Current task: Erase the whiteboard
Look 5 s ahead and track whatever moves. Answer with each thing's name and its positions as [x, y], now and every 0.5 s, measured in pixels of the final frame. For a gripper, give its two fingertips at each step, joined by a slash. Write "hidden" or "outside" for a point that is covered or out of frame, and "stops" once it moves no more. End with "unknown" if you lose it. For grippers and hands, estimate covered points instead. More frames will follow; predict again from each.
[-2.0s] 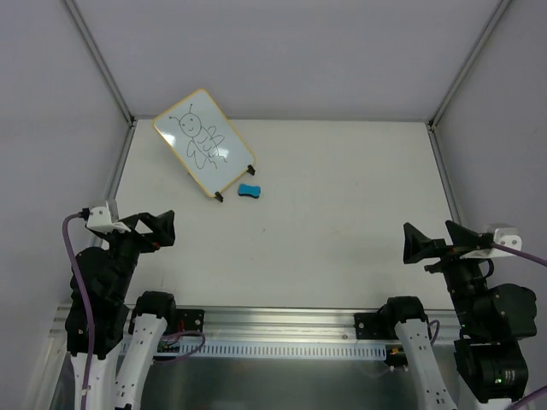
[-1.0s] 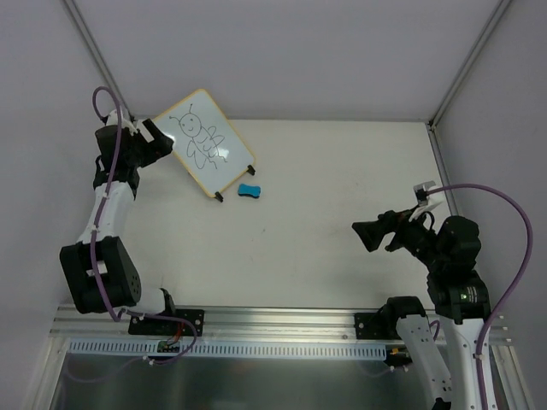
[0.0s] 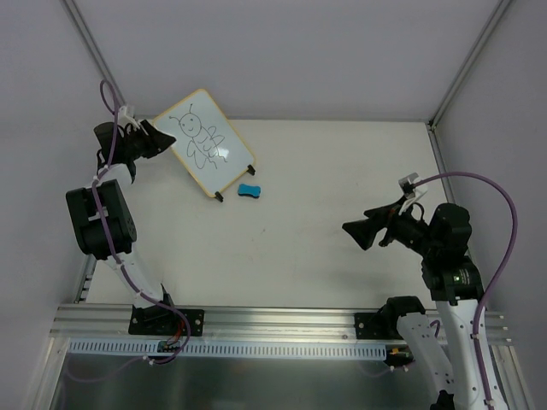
yellow-framed whiteboard: [205, 143] [204, 140] [201, 139] [195, 139] [187, 162] [185, 181] [185, 183] [185, 183] [186, 184] [208, 192] [222, 205]
blue eraser: [249, 190] [249, 190] [249, 190] [249, 190] [249, 190] [249, 190] [249, 190] [249, 190] [246, 190] [269, 200] [244, 179]
robot's left gripper: [167, 140]/[173, 137] [174, 133]/[176, 133] [173, 125]/[173, 125] [162, 112]/[163, 112] [163, 142]/[164, 142] [163, 152]/[164, 152] [163, 154]/[164, 153] [163, 154]/[165, 153] [165, 154]/[166, 154] [189, 163]/[190, 163] [203, 178]/[204, 178]
robot's right gripper: [344, 224]/[365, 212] [341, 228]/[361, 215] [339, 227]/[359, 215] [293, 213]/[313, 196] [248, 201]/[263, 185] [239, 197]/[256, 182] [242, 202]/[254, 192] [244, 202]/[256, 193] [244, 197]/[251, 192] [269, 208]/[277, 203] [234, 184]/[242, 180]

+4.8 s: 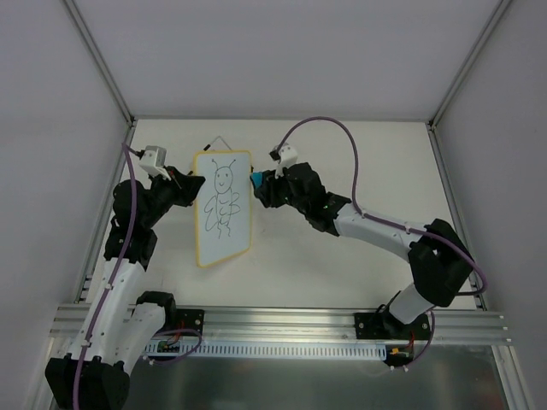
blue eraser: [257, 183] [224, 173] [217, 173] [227, 170] [220, 163] [211, 160] [235, 159] [236, 164] [241, 169] [245, 176] [219, 199]
robot's right gripper: [256, 191]/[265, 187] [218, 182]/[227, 177] [207, 180]/[215, 175] [232, 179]/[240, 176] [219, 175]/[226, 172] [205, 168]/[212, 164] [239, 166]/[245, 164] [235, 170]/[242, 168] [231, 179]/[237, 176] [248, 178]/[255, 177] [213, 204]/[219, 199]

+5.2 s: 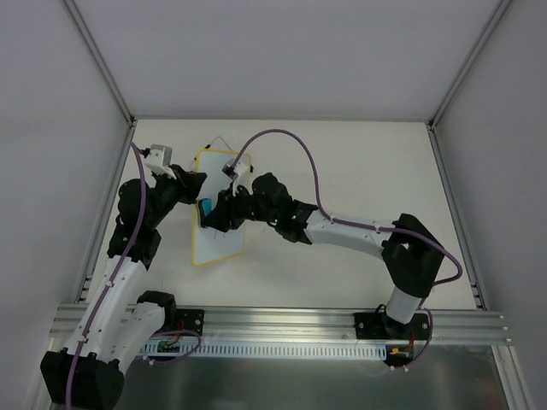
yellow-framed whiteboard: [220, 206] [219, 204] [213, 208] [204, 223] [205, 231] [204, 227] stops
blue eraser: [204, 212] [235, 213] [228, 206] [218, 209] [231, 218] [219, 213] [206, 217] [190, 216] [224, 223] [229, 225] [222, 227]
robot's left gripper: [203, 172]/[205, 173] [203, 172]/[204, 172] [203, 170]/[204, 170] [207, 180]/[208, 180] [212, 184]/[213, 184] [212, 180]/[213, 180] stops
robot's right gripper: [204, 219]/[209, 214] [235, 221]/[243, 218] [213, 204]/[221, 201] [208, 211]/[215, 208] [229, 224]/[236, 221] [214, 220]/[221, 216] [202, 225]/[208, 220] [187, 225]/[193, 219] [220, 228]/[226, 226] [225, 229]/[231, 227] [218, 233]/[224, 231]

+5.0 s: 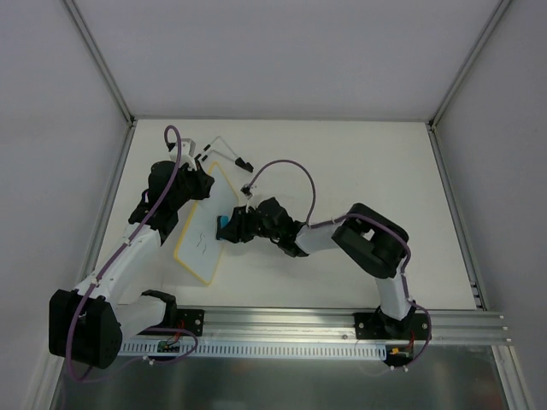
yellow-framed whiteboard: [206, 224] [205, 225] [210, 225] [207, 225] [204, 225] [208, 225] [209, 225] [204, 225] [206, 226] [208, 225] [206, 204]
blue eraser: [222, 227] [197, 228] [223, 241] [214, 241] [203, 243] [202, 243] [221, 250] [209, 249] [198, 246] [274, 227] [315, 232]
robot's left gripper: [212, 178]/[213, 178] [212, 178]/[213, 178] [213, 179]/[214, 179] [213, 179]/[214, 179] [212, 178]/[214, 178] [213, 179]/[214, 179] [213, 179]/[214, 179] [212, 178]/[213, 178] [212, 179]/[213, 179] [212, 180]/[213, 180] [207, 168]/[208, 168]
robot's right gripper: [218, 233]/[223, 231] [193, 236]/[198, 232] [219, 247]/[225, 245] [209, 247]/[215, 245] [198, 250]/[205, 247] [196, 248]/[203, 245] [218, 255]/[225, 254] [204, 255]/[211, 254] [194, 253]/[201, 250] [278, 231]/[287, 230] [310, 238]/[319, 237]

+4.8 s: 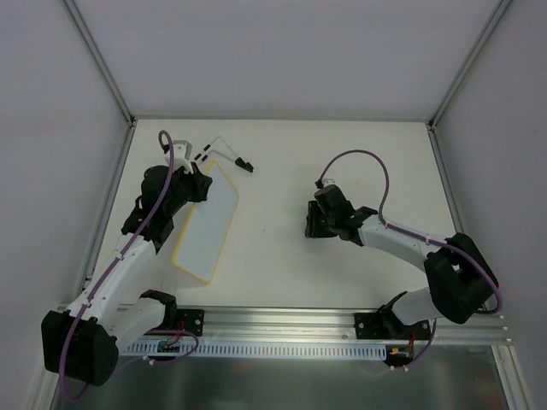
yellow-framed whiteboard: [205, 222] [208, 177] [203, 153] [203, 156] [213, 158] [214, 166] [212, 175] [214, 167] [212, 166] [214, 163] [214, 160]
robot's left gripper: [209, 177]/[210, 177] [209, 143]/[210, 144] [206, 115]/[207, 116] [212, 125]/[213, 125] [215, 126]/[216, 126] [217, 126]/[218, 126] [217, 133]/[218, 133] [211, 126]/[212, 126] [208, 125]/[209, 125] [215, 123]/[216, 123] [218, 118]/[219, 118]
robot's right gripper: [307, 230]/[316, 230] [303, 241]/[327, 237] [302, 237]/[328, 230] [305, 234]/[332, 227] [307, 237]/[334, 231] [309, 242]/[335, 236] [309, 242]/[335, 235] [307, 246]/[332, 239] stops

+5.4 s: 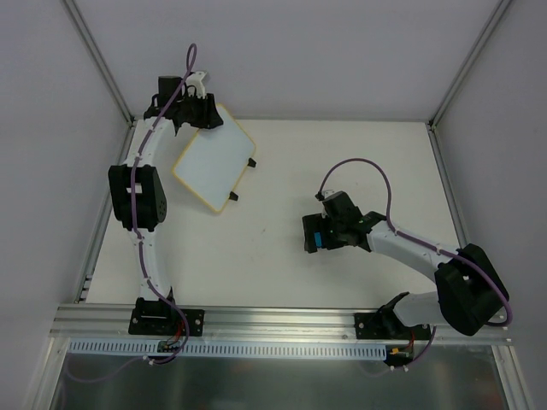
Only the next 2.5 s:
robot's left gripper: [214, 119]/[223, 121] [205, 118]/[227, 123] [168, 108]/[198, 108] [118, 170]/[158, 166] [119, 218]/[158, 214] [127, 227]/[164, 223]
robot's right gripper: [306, 247]/[331, 242] [308, 246]/[334, 241] [330, 225]/[359, 220] [388, 202]/[427, 201] [411, 218]/[451, 218] [406, 221]/[446, 219]

